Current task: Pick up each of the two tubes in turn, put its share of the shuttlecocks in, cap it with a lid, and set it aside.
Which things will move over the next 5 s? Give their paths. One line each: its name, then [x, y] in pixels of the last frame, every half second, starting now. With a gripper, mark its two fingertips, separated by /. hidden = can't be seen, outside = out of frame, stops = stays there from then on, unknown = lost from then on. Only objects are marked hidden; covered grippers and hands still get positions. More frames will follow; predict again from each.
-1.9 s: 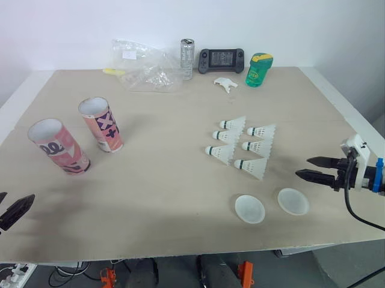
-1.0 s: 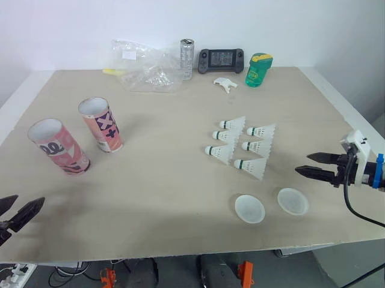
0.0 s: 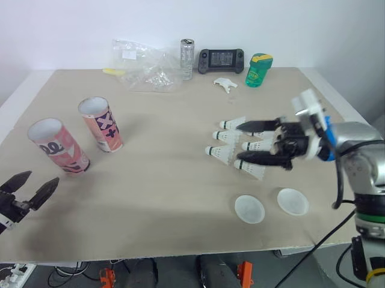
pink tube with dark lettering: [60, 148] [60, 147] [61, 146] [61, 144] [103, 160] [125, 170] [126, 171] [126, 174] [126, 175] stops
white shuttlecock: [251, 167] [251, 167] [251, 167] [251, 167] [257, 170] [254, 169] [252, 169] [255, 161] [198, 150] [142, 163] [131, 172]
left gripper: [32, 171]/[59, 178] [46, 159]/[74, 166] [58, 151]/[86, 158] [64, 149]/[90, 154] [109, 166]/[119, 181] [122, 175]/[127, 192] [122, 177]/[127, 194] [122, 179]/[126, 196] [121, 180]/[124, 198] stops
right gripper: [236, 127]/[236, 156] [219, 137]/[219, 168] [208, 141]/[209, 176] [209, 140]/[209, 175] [256, 142]/[251, 171] [274, 173]/[265, 193] [262, 174]/[257, 185] [257, 168]/[254, 170] [203, 157]/[201, 161] [152, 158]/[157, 178] [182, 158]/[185, 182]

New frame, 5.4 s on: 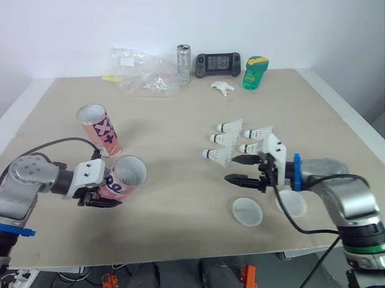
white shuttlecock: [218, 156] [213, 156] [198, 156] [149, 157] [132, 174] [129, 177] [128, 178] [128, 178] [129, 178] [132, 176] hidden
white shuttlecock: [256, 150] [257, 150] [257, 150] hidden hidden [260, 151] [256, 151] [257, 151] [262, 149] [179, 146] [149, 163]
right gripper: [231, 159]/[224, 178] [219, 160]/[214, 169] [199, 160]/[196, 163] [154, 161]/[154, 170] [158, 156]/[165, 180] [248, 133]/[244, 158] [275, 149]/[265, 163] [257, 158]/[254, 161] [265, 155]/[263, 157] [188, 152]/[186, 157] [156, 161]/[164, 178]

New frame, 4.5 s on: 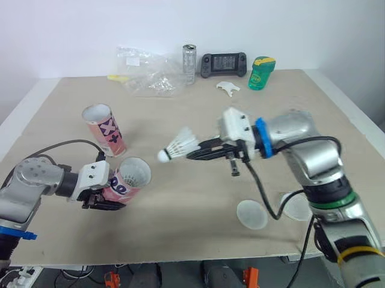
pink tube with dark lettering: [126, 181] [126, 181] [126, 181] [125, 181] [123, 181] [125, 179] [140, 176] [162, 172] [168, 171] [174, 168] [178, 167]
pink tube with purple crosses: [104, 130] [104, 130] [104, 130] [104, 130] [103, 130] [106, 129] [108, 128] [109, 127] [116, 125] stops
white shuttlecock: [179, 146] [149, 163] [133, 173] hidden hidden [130, 170] [142, 167] [162, 162] [168, 163] [174, 159] [179, 159]
round white plastic lid: [252, 215] [252, 215] [252, 215] [252, 216] [251, 216] [253, 218] [256, 220] [259, 220] [258, 215] [243, 202] [208, 173]
left gripper: [122, 188]/[126, 205] [122, 188]/[126, 205] [122, 188]/[126, 205] [122, 187]/[126, 205] [122, 187]/[126, 205] [124, 186]/[128, 204] [141, 183]/[147, 200] [167, 178]/[175, 194] [174, 175]/[183, 190] [178, 172]/[186, 187] [182, 173]/[189, 188]
right gripper: [188, 152]/[186, 157] [156, 161]/[164, 178] [135, 169]/[146, 189] [128, 174]/[135, 186] [121, 179]/[123, 182] [136, 165]/[138, 168] [179, 167]/[187, 178] [235, 184]/[251, 206] [238, 194]/[252, 213] [229, 186]/[235, 194] [195, 158]/[197, 162]

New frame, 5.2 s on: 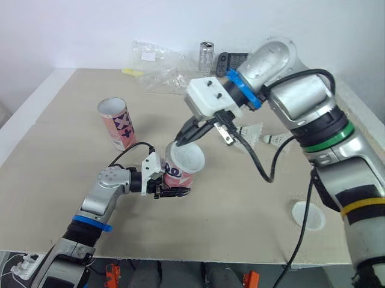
round white plastic lid: [188, 157] [183, 146] [184, 146] [182, 151] [182, 152] [180, 150] [181, 152] stops
right gripper: [174, 141]/[177, 146] [172, 131]/[174, 136] [171, 134]/[173, 138] [168, 138]/[171, 142] [169, 140]/[172, 143] [166, 137]/[169, 141] [166, 140]/[169, 144] stops

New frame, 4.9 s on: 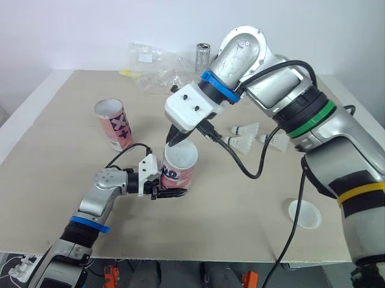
pink tube with dark lettering: [179, 168] [177, 169] [176, 170] [175, 171] [175, 172] [171, 172] [170, 172] [169, 172] [162, 174] [167, 169] [215, 140]
pink tube with purple crosses: [114, 125] [113, 127] [113, 128] [114, 128] [114, 128] [109, 128] [106, 127] [107, 125] stops
round white plastic lid: [181, 154] [179, 155] [177, 156] [176, 157] [176, 159] [171, 159] [170, 159] [169, 160] [161, 161] [166, 155] [220, 121]
left gripper: [180, 175]/[187, 190] [180, 175]/[187, 191] [179, 176]/[186, 191] [178, 176]/[186, 194] [177, 177]/[186, 198] [164, 179]/[172, 204] [143, 178]/[153, 205] [124, 175]/[140, 203] [120, 179]/[139, 208] [121, 182]/[139, 211] [144, 161]/[160, 189]
right gripper: [166, 143]/[169, 146] [173, 143]/[176, 146] [181, 143]/[183, 146] [188, 131]/[191, 142] [195, 117]/[200, 136] [201, 143]/[203, 169] [198, 168]/[197, 197] [184, 172]/[182, 201] [172, 171]/[169, 201] [169, 168]/[162, 196] [211, 145]/[200, 163]

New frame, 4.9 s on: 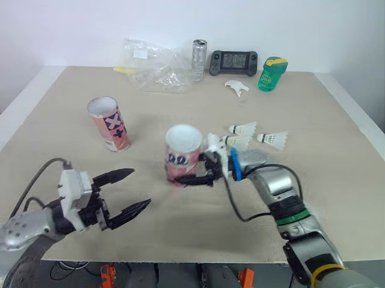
pink tube with dark lettering: [183, 155] [341, 81] [347, 111] [352, 135] [352, 135] [351, 134] [356, 136] [357, 136] [357, 136] [357, 136] [352, 133]
pink tube with purple crosses: [108, 124] [110, 124] [108, 125] [107, 126] [109, 125] [111, 124] [112, 122] [113, 121] [118, 122] [131, 140] [132, 174]
round white plastic lid: [184, 138] [365, 55] [369, 89] [372, 115] [372, 116] [372, 116] [377, 118] [377, 119] [377, 119] [377, 119] [372, 116]
left gripper: [135, 170]/[151, 199] [182, 125]/[196, 147] [193, 130]/[206, 154] [193, 136]/[205, 159] [146, 147]/[165, 160] [100, 158]/[124, 160] [101, 149]/[124, 152] [110, 136]/[132, 141] [115, 135]/[137, 140] [127, 150]/[141, 161] [125, 179]/[126, 196]
right gripper: [182, 158]/[174, 179] [325, 89]/[306, 96] [334, 119]/[314, 125] [332, 142]/[312, 150] [288, 140]/[273, 153] [245, 138]/[234, 157] [221, 136]/[210, 158] [207, 133]/[196, 161] [212, 130]/[200, 158] [233, 128]/[218, 149] [250, 139]/[233, 151]

